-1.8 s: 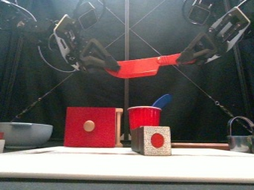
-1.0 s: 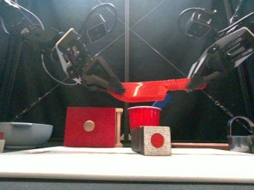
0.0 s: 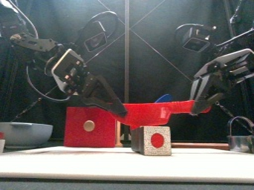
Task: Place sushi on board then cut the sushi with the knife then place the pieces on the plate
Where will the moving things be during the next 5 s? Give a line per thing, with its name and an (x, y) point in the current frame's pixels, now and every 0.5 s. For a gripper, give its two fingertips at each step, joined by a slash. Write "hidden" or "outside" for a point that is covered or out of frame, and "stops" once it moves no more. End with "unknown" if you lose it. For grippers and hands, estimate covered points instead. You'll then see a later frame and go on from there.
red plastic knife: (156, 112) (154, 115) (152, 117) (151, 119) (151, 126) (151, 135) (156, 118) (161, 101) (160, 104) (157, 111) (156, 115)
left gripper: (125, 115)/(123, 113) (124, 117)/(122, 115) (122, 118)/(121, 116) (121, 119)/(119, 117) (120, 126)/(119, 124) (120, 135)/(119, 133) (125, 119)/(124, 117) (130, 103)/(128, 102) (130, 106)/(127, 104) (127, 112)/(126, 110) (125, 116)/(123, 114)
right gripper: (193, 113)/(190, 113) (192, 117)/(190, 117) (191, 122)/(189, 121) (191, 126)/(188, 124) (190, 133)/(187, 131) (189, 140)/(186, 139) (199, 122)/(194, 121) (209, 103)/(203, 104) (207, 107)/(201, 108) (203, 116)/(197, 115) (200, 121)/(195, 120)

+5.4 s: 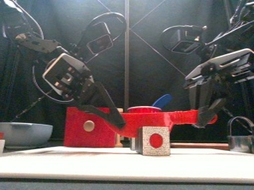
red plastic knife: (156, 123) (155, 138) (157, 132) (159, 113) (161, 98) (163, 107) (164, 116) (166, 126) (167, 130) (163, 108) (150, 84)
left gripper: (123, 127)/(121, 125) (121, 141)/(119, 138) (122, 137)/(120, 135) (125, 113)/(123, 111) (126, 99)/(124, 97) (126, 108)/(124, 106) (126, 117)/(124, 115) (126, 127)/(124, 125) (125, 131)/(123, 129) (127, 107)/(124, 105) (128, 82)/(121, 80)
right gripper: (200, 126)/(194, 125) (200, 144)/(195, 142) (204, 137)/(198, 136) (207, 123)/(201, 122) (214, 104)/(207, 105) (216, 113)/(209, 114) (219, 123)/(211, 123) (223, 133)/(215, 132) (226, 139)/(218, 137) (219, 119)/(211, 119) (200, 95)/(194, 96)

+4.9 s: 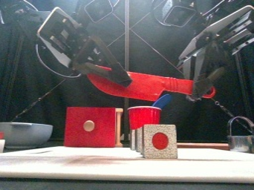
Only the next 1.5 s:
red plastic knife: (148, 85) (161, 77) (189, 47) (206, 73)
left gripper: (129, 84)/(124, 81) (121, 72)/(110, 75) (124, 76)/(121, 77) (120, 81)/(117, 82)
right gripper: (196, 98)/(189, 98) (217, 87)/(210, 88) (249, 44)/(241, 50) (253, 56)/(253, 61)

